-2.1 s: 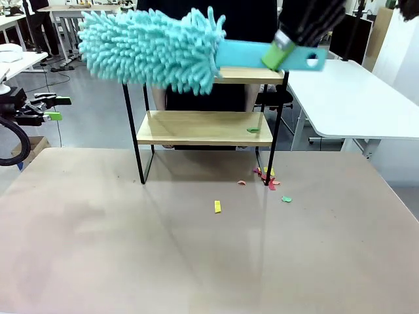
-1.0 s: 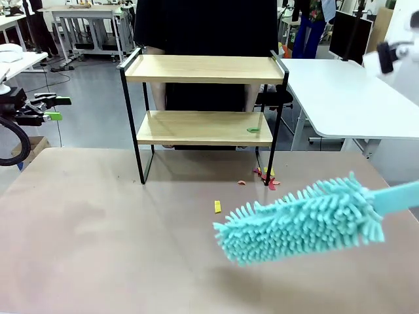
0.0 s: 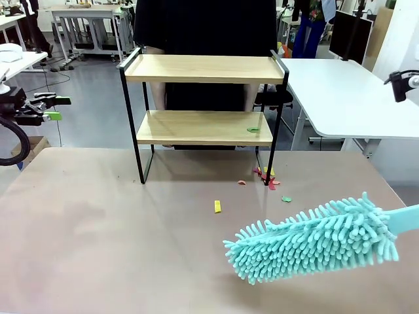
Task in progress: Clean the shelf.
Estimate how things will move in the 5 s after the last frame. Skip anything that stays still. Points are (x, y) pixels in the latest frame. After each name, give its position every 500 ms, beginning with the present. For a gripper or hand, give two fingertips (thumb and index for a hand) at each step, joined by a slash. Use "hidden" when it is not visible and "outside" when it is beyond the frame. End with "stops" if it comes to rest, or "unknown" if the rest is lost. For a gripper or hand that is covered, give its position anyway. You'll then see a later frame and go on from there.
turquoise microfiber duster: (331, 235) (330, 235) (322, 222) (290, 168) (267, 141) (263, 137) (256, 141) (250, 143) stops
robot's left gripper: (62, 118)/(71, 103) (62, 118)/(71, 103) (53, 112)/(65, 97) (41, 105)/(62, 92) (67, 120)/(82, 107) (90, 131)/(100, 115) (90, 132)/(100, 116) (92, 143)/(101, 125) (91, 154)/(100, 135) (101, 152)/(108, 132) (133, 149)/(138, 130)
robot's right gripper: outside outside outside (383, 149)/(385, 152) (348, 131)/(350, 133) (350, 135)/(352, 137) (345, 139)/(347, 142) (327, 149)/(329, 151) stops

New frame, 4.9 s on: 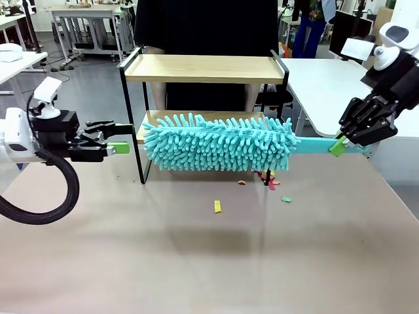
robot's left gripper: (128, 149)/(133, 130) (143, 150)/(150, 131) (155, 157)/(163, 137) (173, 162)/(180, 142) (185, 154)/(189, 140) (188, 152)/(190, 142) (190, 147)/(191, 143) stops
robot's right gripper: (329, 150)/(331, 153) (329, 150)/(331, 153) (329, 150)/(331, 153) (329, 150)/(331, 153) (329, 150)/(331, 153) (329, 150)/(331, 153) (329, 151)/(331, 154) (328, 146)/(335, 156) (333, 129)/(348, 147) (368, 72)/(384, 77) (386, 66)/(402, 65)

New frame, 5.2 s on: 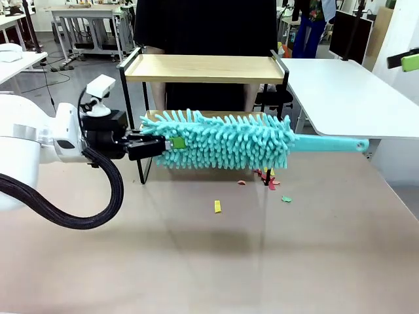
turquoise microfiber duster: (247, 140) (206, 52) (115, 8) (58, 18) (42, 45) (40, 69) (37, 70) (39, 71) (39, 71) (40, 72) (40, 74)
human hand on the left: outside outside outside outside outside outside outside outside (63, 49)/(76, 77) (64, 51)/(74, 69) (64, 53)/(74, 70)
robot's left gripper: (187, 143)/(188, 139) (154, 69)/(153, 67) (85, 4)/(82, 3) (18, 9)/(12, 8) (2, 58)/outside (14, 78)/(8, 77) (8, 77)/(1, 77) (10, 78)/(4, 77) (10, 78)/(4, 78) (10, 78)/(4, 78) (19, 81)/outside

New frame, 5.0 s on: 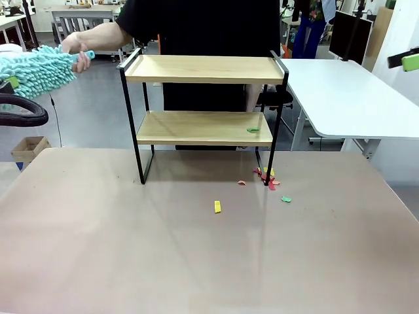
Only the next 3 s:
turquoise microfiber duster: (40, 74) (39, 78) (37, 81) (35, 82) (60, 88) (102, 99) hidden
human hand on the left: (64, 53)/(74, 70) (65, 55)/(76, 72) (64, 55)/(74, 72) (61, 55)/(72, 72) (68, 64)/(79, 74) (83, 78)/(92, 77) (146, 91)/(152, 92)
robot's left gripper: (19, 81)/outside (11, 66)/outside outside outside outside stops

